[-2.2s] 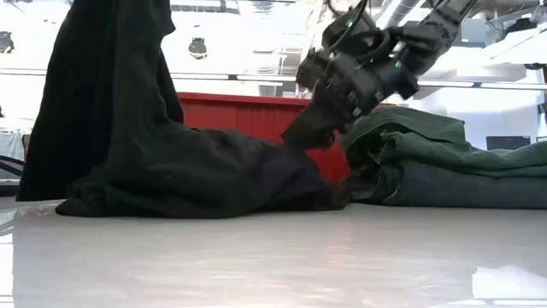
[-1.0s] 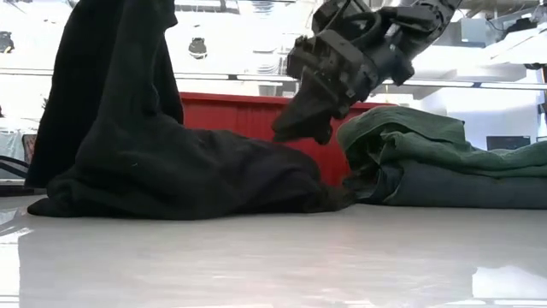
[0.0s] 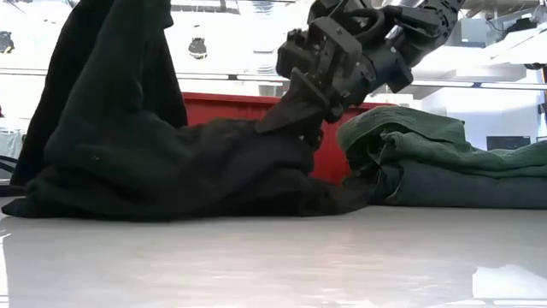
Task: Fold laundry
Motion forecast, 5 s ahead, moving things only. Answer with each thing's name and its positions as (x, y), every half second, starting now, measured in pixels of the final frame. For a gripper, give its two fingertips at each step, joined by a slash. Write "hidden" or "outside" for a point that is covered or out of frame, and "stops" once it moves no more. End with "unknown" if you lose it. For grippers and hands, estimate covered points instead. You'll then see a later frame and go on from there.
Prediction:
black shirt: (154, 141) (198, 98) (276, 104) (291, 115) (230, 111) (222, 93) (255, 113) (274, 133) (287, 149) (289, 157) (288, 161)
right gripper: (255, 129)/(261, 134) outside outside outside outside outside outside outside outside outside (332, 44)/(338, 46)

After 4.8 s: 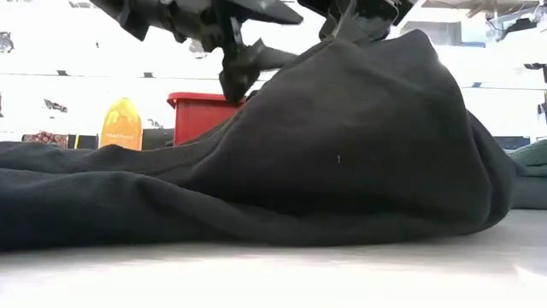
black shirt: (291, 163) (285, 160) (280, 157) (262, 152) (184, 143) (130, 137) (130, 136) (132, 135) (168, 159) (171, 163) (171, 167)
left gripper: (303, 20)/(301, 58) (304, 26)/(300, 66) (304, 32)/(299, 59) (303, 34)/(299, 39) outside outside outside outside outside outside outside
right gripper: (337, 44)/(342, 46) (326, 44)/(332, 46) (318, 45)/(325, 47) (312, 57)/(319, 60) (299, 111)/(309, 115) (292, 165)/(306, 168) (309, 150)/(320, 151) (331, 118)/(335, 118) (371, 98)/(375, 97) (358, 107)/(366, 104) (352, 147)/(369, 139)

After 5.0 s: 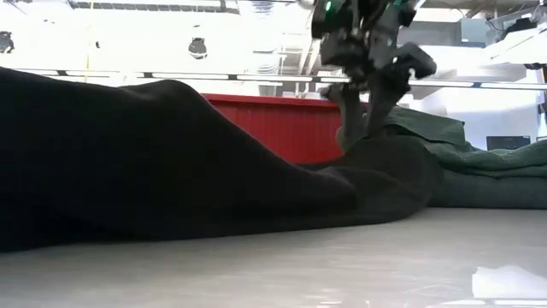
black shirt: (171, 167) (173, 167) (173, 167) (192, 178) (175, 98) (209, 86) (205, 96) (227, 115) (205, 167) (206, 168) (209, 172)
right gripper: (352, 147)/(369, 139) (374, 145)/(392, 143) (381, 141)/(385, 141) (411, 86)/(415, 86) outside outside outside outside (400, 127)/(404, 124) (436, 129)/(443, 126) (494, 171)/(505, 167)

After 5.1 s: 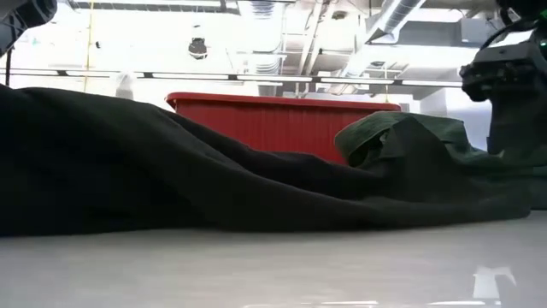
black shirt: (209, 173) (209, 174) (212, 174) (237, 123) (253, 88) (256, 83) (259, 71) (260, 58) (258, 48) (257, 38) (248, 40)
right gripper: (506, 180)/(517, 175) (508, 195)/(523, 192) (508, 192)/(514, 190) outside outside outside outside outside outside outside outside

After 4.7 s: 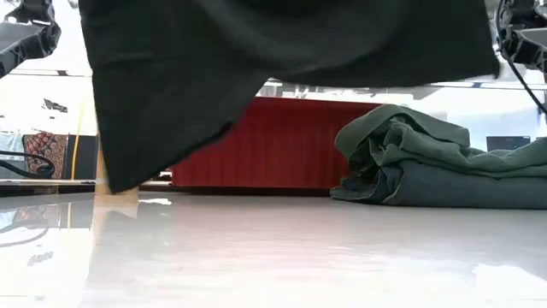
black shirt: (256, 34) (243, 43) (229, 53) (223, 68) (247, 108) (272, 147) (275, 155) (273, 136) (273, 206) (273, 225) (273, 226)

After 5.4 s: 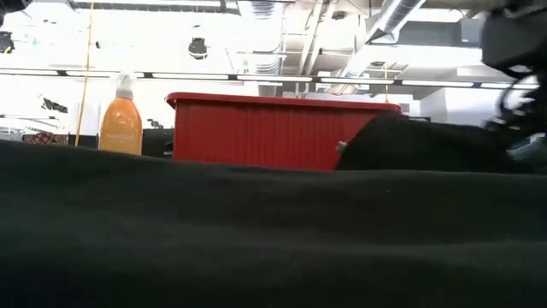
left gripper: outside outside outside outside (112, 113)/(109, 111) (99, 161)/(93, 158) (103, 191)/(92, 183) (109, 196)/(99, 189) (115, 196)/(108, 192) (124, 183)/(120, 181) (132, 163)/(129, 160)
right gripper: outside outside (497, 82)/(501, 80) (443, 110)/(447, 108) (427, 123)/(431, 122) (426, 126)/(430, 125) (426, 126)/(431, 126) (429, 131)/(434, 131) (433, 138)/(438, 137) (434, 126)/(439, 125) (433, 103)/(438, 103)

